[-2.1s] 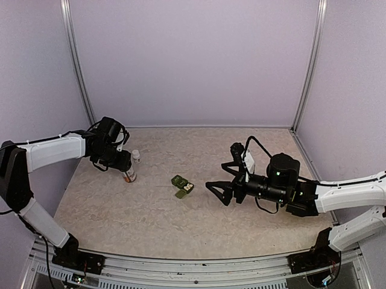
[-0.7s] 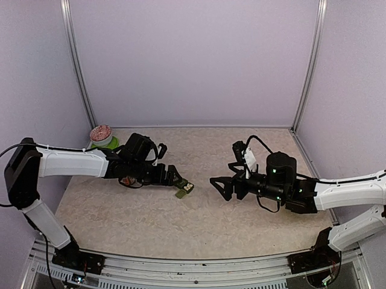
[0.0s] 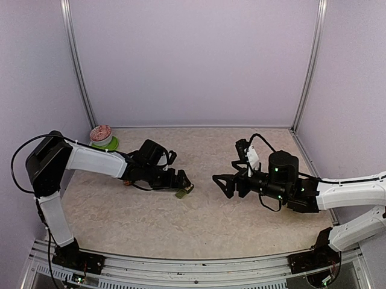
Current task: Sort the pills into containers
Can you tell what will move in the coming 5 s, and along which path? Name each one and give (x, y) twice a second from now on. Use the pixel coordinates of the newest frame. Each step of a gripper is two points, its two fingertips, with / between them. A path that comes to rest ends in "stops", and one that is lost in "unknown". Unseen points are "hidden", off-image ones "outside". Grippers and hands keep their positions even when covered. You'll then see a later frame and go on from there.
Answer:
green pill organizer: (183, 185) (183, 184) (186, 184) (189, 186) (191, 187) stops
robot's left gripper: (171, 186)/(190, 185) (176, 179)/(194, 178) (185, 177)/(202, 177) (195, 175)/(209, 175) (202, 181)/(215, 183) (198, 157)/(211, 158) (173, 167)/(187, 164) (174, 170)/(187, 167) (176, 174)/(189, 170) (180, 174)/(191, 170) (179, 177)/(190, 172)
robot's right gripper: (214, 177)/(233, 163) (214, 176)/(233, 164) (214, 176)/(233, 163) (216, 174)/(235, 162) (218, 173)/(238, 161) (218, 174)/(237, 162) (203, 175)/(221, 166) (194, 183)/(211, 176) (194, 188)/(207, 183) stops

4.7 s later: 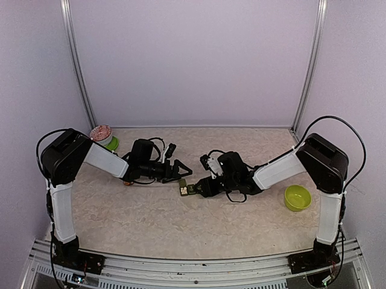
robot's left gripper: (181, 177)/(191, 173) (178, 176)/(189, 172) (183, 179)/(192, 175) (185, 178)/(194, 175) (187, 184)/(195, 182) (187, 189)/(195, 187) (188, 191)/(197, 190) (183, 193)/(193, 190) (181, 187)/(190, 185) (171, 178)/(182, 173) (168, 178)/(179, 171)

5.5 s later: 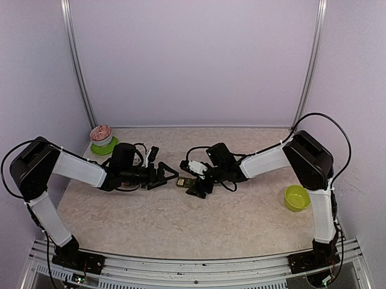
robot's left gripper: (166, 181)/(177, 175) (164, 180)/(175, 174) (161, 181)/(172, 173) (167, 183)/(175, 173) (174, 180)/(179, 168) (177, 181)/(181, 170) stops
robot's right gripper: (188, 193)/(194, 175) (186, 191)/(188, 179) (187, 191)/(188, 183) (187, 190)/(189, 180) (185, 189)/(187, 180) (186, 188)/(188, 178) stops

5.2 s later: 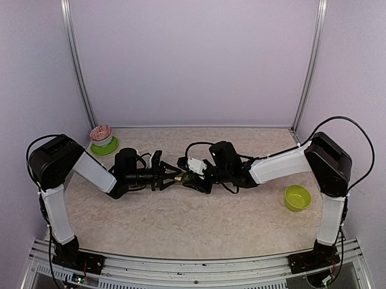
green pill organizer: (185, 178) (185, 175) (184, 174) (186, 174) (192, 175) (192, 176) (191, 175) (192, 173) stops
robot's left gripper: (178, 179)/(181, 172) (179, 177)/(180, 173) (178, 177)/(180, 173) (177, 177)/(181, 163) (170, 162)/(175, 149) (152, 151)/(161, 141) (141, 157)/(153, 148) (139, 160)/(152, 151) (139, 158)/(151, 149) (128, 145)/(143, 139) (104, 141)/(125, 138)
robot's right gripper: (184, 185)/(187, 175) (183, 183)/(186, 173) (184, 181)/(187, 172) (184, 181)/(187, 172) (193, 180)/(196, 171) (191, 181)/(193, 172) (192, 179)/(194, 171) (191, 179)/(194, 164) (196, 177)/(201, 160) (202, 170)/(211, 151) (236, 138)/(256, 127)

